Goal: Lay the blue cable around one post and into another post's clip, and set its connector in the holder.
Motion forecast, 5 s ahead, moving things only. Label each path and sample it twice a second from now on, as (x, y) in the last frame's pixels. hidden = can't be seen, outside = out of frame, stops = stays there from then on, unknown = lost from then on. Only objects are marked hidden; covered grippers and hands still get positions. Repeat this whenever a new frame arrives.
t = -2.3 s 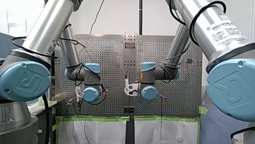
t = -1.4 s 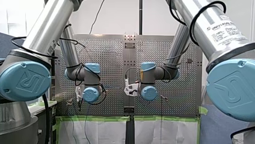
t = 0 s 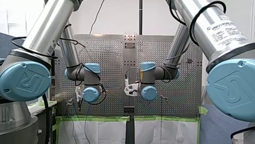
robot's right gripper: (138, 85) (138, 85) (138, 85) (138, 85) (138, 85) (138, 85) (138, 85) (138, 85) (138, 85) (138, 85) (135, 92)

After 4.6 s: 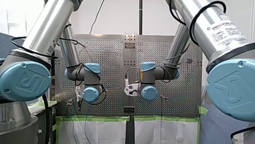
blue cable: (87, 113) (87, 113) (86, 116) (86, 116) (86, 115) (81, 108) (80, 101) (80, 93) (77, 87) (73, 82) (72, 77)
robot's left gripper: (100, 88) (100, 87) (98, 93) (97, 96) (98, 92) (94, 85) (94, 71) (92, 59) (87, 50) (83, 42) (78, 35)
robot's right gripper: (138, 85) (135, 92) (135, 92) (135, 92) (134, 91) (137, 79) (135, 62) (131, 51) (129, 49) (126, 40) (124, 34)

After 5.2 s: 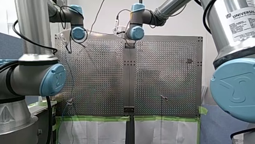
blue cable: (72, 75) (65, 72) (65, 71) (64, 69) (65, 69) (67, 70) (69, 70) (71, 69) (71, 67) (72, 65) (75, 61)
robot's left gripper: (77, 31) (72, 30) (67, 31) (67, 36) (71, 41) (71, 47) (72, 52) (70, 54) (72, 55) stops
robot's right gripper: (123, 34) (120, 35) (118, 36) (117, 39) (121, 40) (123, 47) (124, 54) (125, 59) (130, 66) (138, 71) (149, 77)

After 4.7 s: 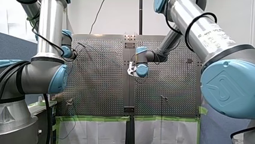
blue cable: (73, 64) (77, 59) (80, 54) (85, 52) (91, 57) (97, 63) (100, 67) (101, 68) (101, 70) (101, 71) (101, 73)
robot's left gripper: (73, 56) (73, 56) (74, 56) (74, 56) (74, 56) (74, 56) (74, 56) (78, 57) (85, 60) (82, 60) (80, 59)
robot's right gripper: (142, 74) (155, 79) (167, 84) (183, 89) (193, 99) (200, 116) (207, 127) (209, 119) (203, 114) (198, 110) (196, 108)

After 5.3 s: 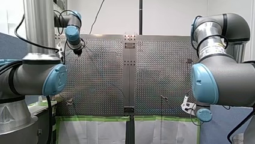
robot's left gripper: (78, 52) (77, 37) (81, 32) (81, 30) (79, 31) (75, 35) (73, 35) (73, 35) (79, 34) (91, 43) (97, 60)

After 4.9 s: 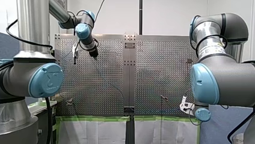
robot's left gripper: (96, 56) (103, 67) (116, 76) (124, 87) (124, 89) (125, 85) (127, 88) (128, 94) (134, 96) (135, 104) (136, 107)

